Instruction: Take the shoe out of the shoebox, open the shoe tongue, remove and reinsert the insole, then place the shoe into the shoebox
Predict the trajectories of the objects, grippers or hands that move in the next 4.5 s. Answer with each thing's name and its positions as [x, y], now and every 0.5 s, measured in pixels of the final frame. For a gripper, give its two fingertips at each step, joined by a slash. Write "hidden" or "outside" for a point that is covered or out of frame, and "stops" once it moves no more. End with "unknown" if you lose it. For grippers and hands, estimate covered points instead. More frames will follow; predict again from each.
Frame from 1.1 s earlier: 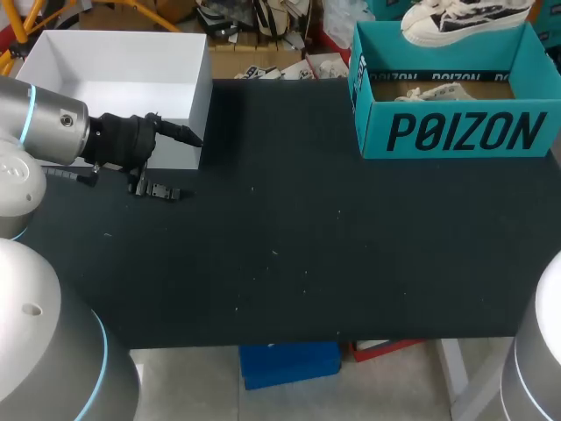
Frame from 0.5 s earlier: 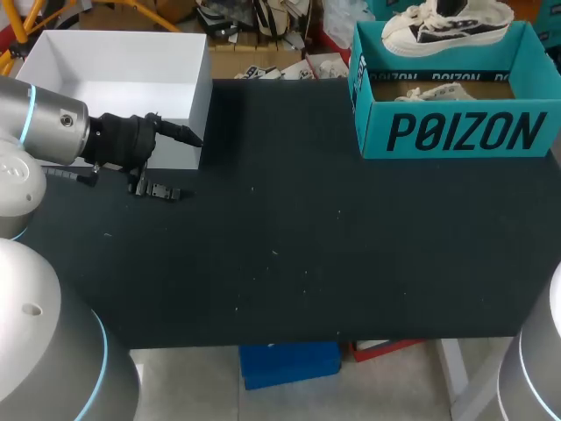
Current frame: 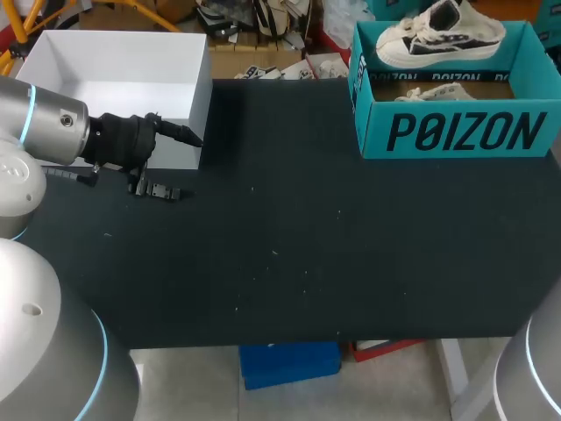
white and black sneaker: [440, 36] [435, 52] [434, 67] [433, 77] stops
robot's right gripper: [441, 23]/[440, 22] [436, 42]/[435, 41] [432, 57]/[432, 56] [430, 68]/[430, 67] [433, 63]/[433, 62] [432, 64]/[429, 56] [439, 60]/[432, 33] [456, 39]/[448, 16] [452, 16]/[446, 6] [428, 7]/outside

